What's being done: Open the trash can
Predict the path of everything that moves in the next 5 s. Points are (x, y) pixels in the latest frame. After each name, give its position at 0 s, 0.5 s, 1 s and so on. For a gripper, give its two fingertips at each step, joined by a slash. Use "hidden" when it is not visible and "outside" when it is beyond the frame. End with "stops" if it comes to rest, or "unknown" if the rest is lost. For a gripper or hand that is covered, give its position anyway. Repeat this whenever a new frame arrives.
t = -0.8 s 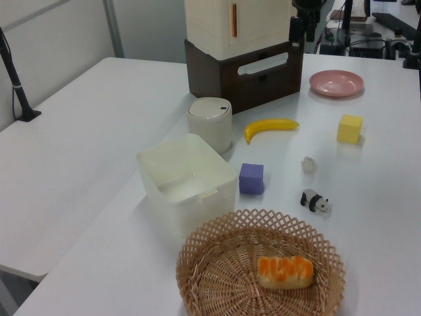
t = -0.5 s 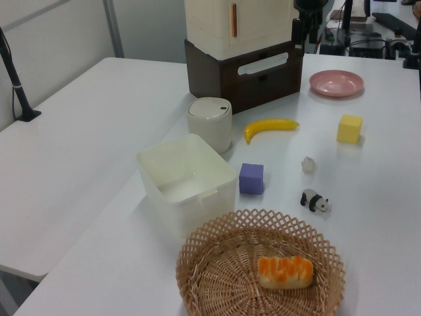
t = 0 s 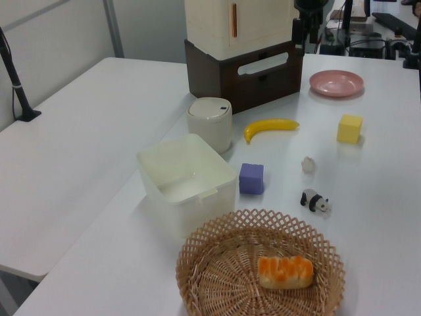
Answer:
gripper: (313, 44)/(301, 57) (314, 44)/(301, 56) (314, 44)/(301, 56) (313, 45)/(301, 58) (314, 48)/(301, 60) (313, 50)/(301, 62) (309, 55)/(299, 69) (297, 63)/(294, 68) (249, 66)/(246, 69) (224, 91)/(222, 93) (218, 107)/(217, 109)

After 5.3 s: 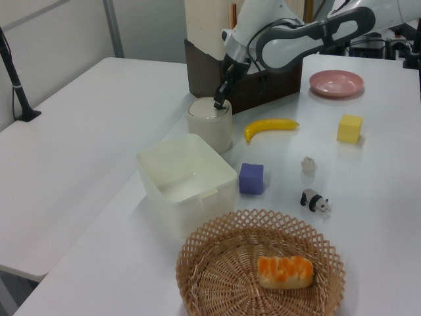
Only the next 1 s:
gripper: (218, 107)/(217, 109) (235, 70)/(232, 73) (294, 50)/(284, 61)

